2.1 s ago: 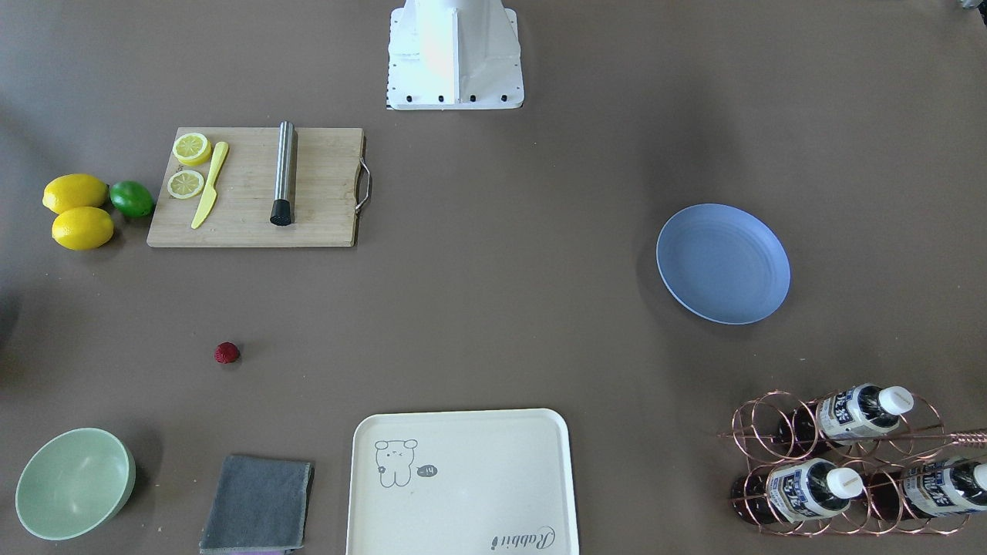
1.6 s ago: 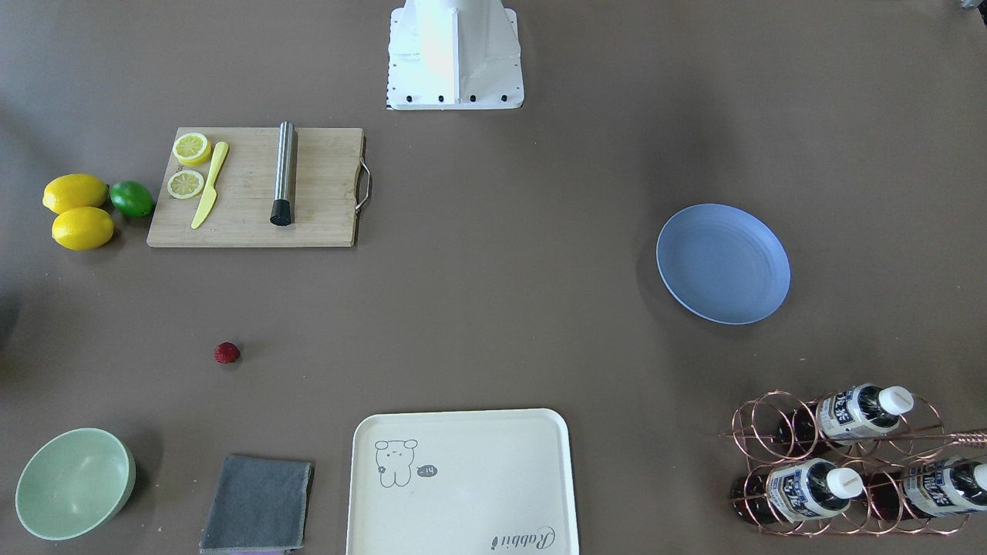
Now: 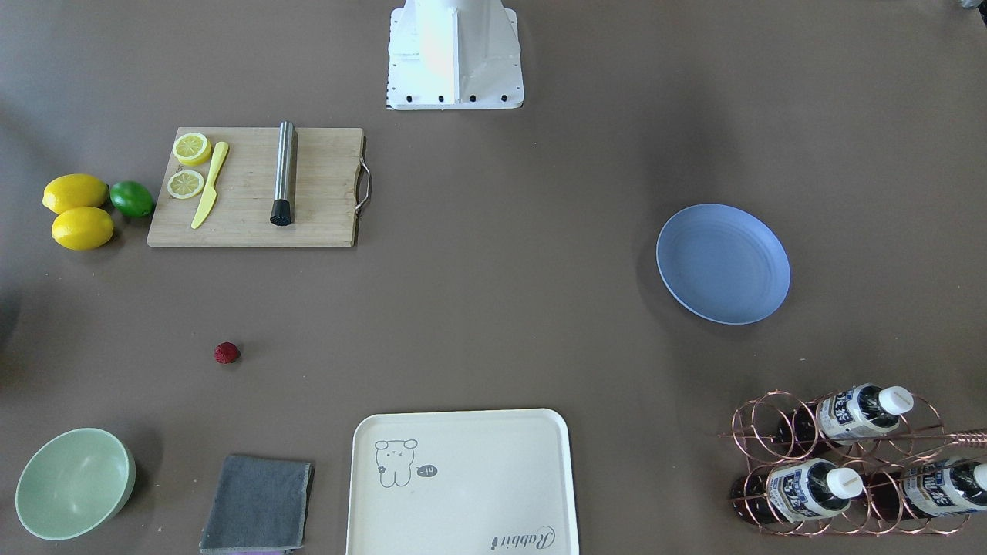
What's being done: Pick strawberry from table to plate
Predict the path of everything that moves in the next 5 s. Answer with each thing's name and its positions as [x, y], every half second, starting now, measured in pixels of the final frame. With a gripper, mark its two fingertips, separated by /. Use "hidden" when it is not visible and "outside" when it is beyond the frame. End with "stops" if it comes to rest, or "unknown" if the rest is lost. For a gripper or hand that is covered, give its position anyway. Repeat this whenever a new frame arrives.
robot's left gripper: outside outside outside outside outside outside outside outside/[953, 214] [905, 252]/[854, 236] [828, 273]/[780, 262] [816, 285]/[772, 274]

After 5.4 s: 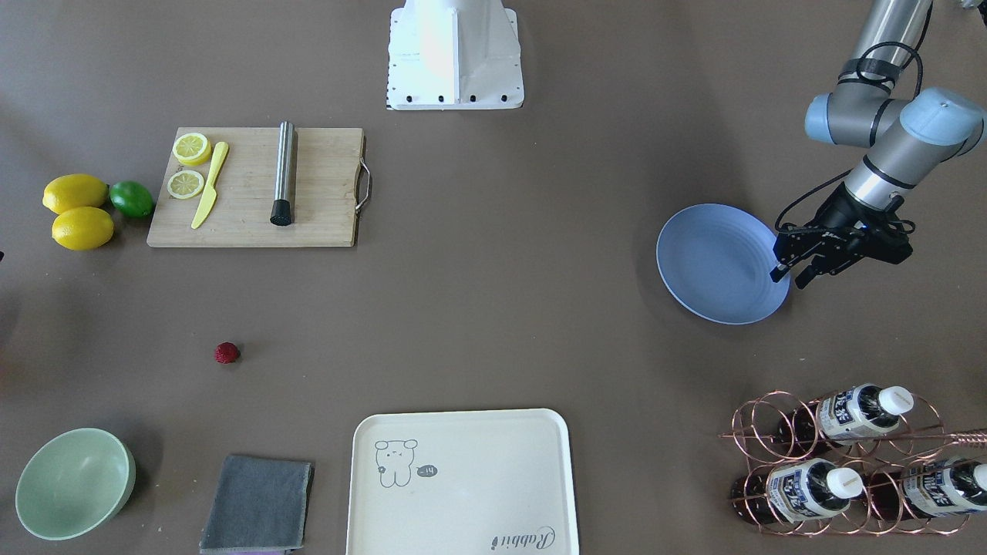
blue plate: [723, 264] [713, 257] [691, 251] [643, 246] [594, 240] [529, 228] [465, 217] [435, 213] stops
robot's left gripper: [800, 285]/[771, 277] [777, 279]/[767, 276] [769, 264]/[767, 263] [753, 261]/[751, 260] [660, 254]/[658, 254] [557, 240]/[555, 239] [505, 219]/[503, 219] [501, 219]/[499, 218] [502, 221]/[500, 220] [502, 221]/[500, 221] [515, 225]/[492, 220]
robot's right gripper: outside outside [2, 264]/outside [32, 276]/outside [113, 301]/[45, 302] [172, 328]/[105, 331] [193, 348]/[131, 353] [217, 342]/[156, 347] [239, 346]/[179, 349] stops

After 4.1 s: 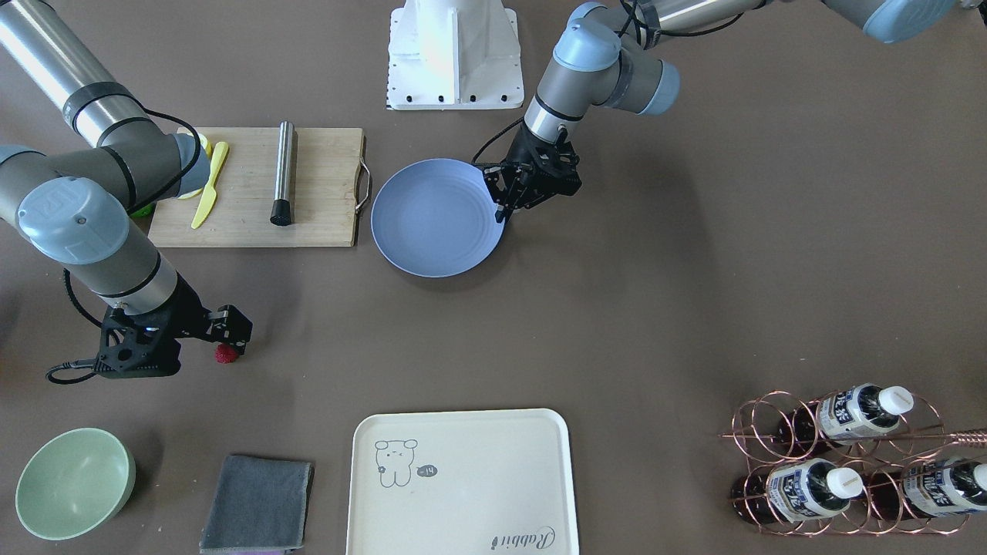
red strawberry: [227, 353] [227, 353] [227, 353] [224, 353] [233, 346] [266, 325] [300, 303] [340, 278] [388, 249] [435, 220] [436, 222]
robot's left gripper: [502, 221]/[500, 220] [503, 222]/[501, 221] [519, 225]/[490, 219] [531, 223]/[484, 215] [530, 221]/[482, 211] [564, 244]/[512, 231] [615, 268]/[559, 249] [695, 271]/[639, 252] [795, 249]/[742, 227] [873, 236]/[817, 218] [956, 232]/[893, 214]
robot's right gripper: [240, 349]/[181, 351] [242, 353]/[183, 356] [245, 351]/[186, 354] [250, 349]/[196, 351] [234, 355]/[213, 356] [238, 354]/[217, 355] [288, 319]/[267, 320] [378, 266]/[358, 266] [441, 222]/[422, 223] stops

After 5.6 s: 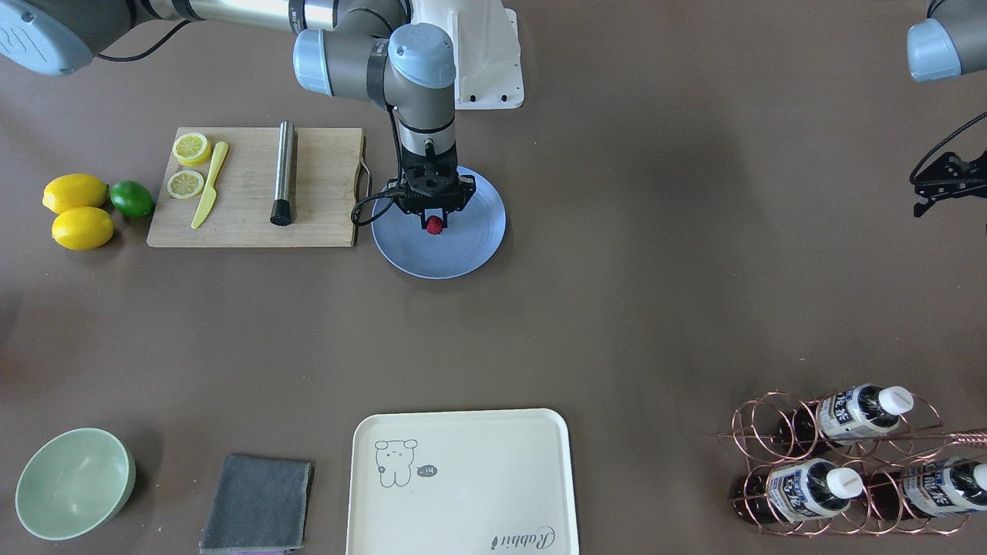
robot's left gripper: [985, 230]/[919, 213] outside/[923, 213] outside/[927, 212] outside/[985, 199] outside outside outside outside outside stops
robot's right gripper: [443, 226]/[426, 227] [456, 221]/[419, 223] [451, 216]/[396, 219] [317, 248]/[252, 257] [83, 268]/[7, 282] outside outside stops

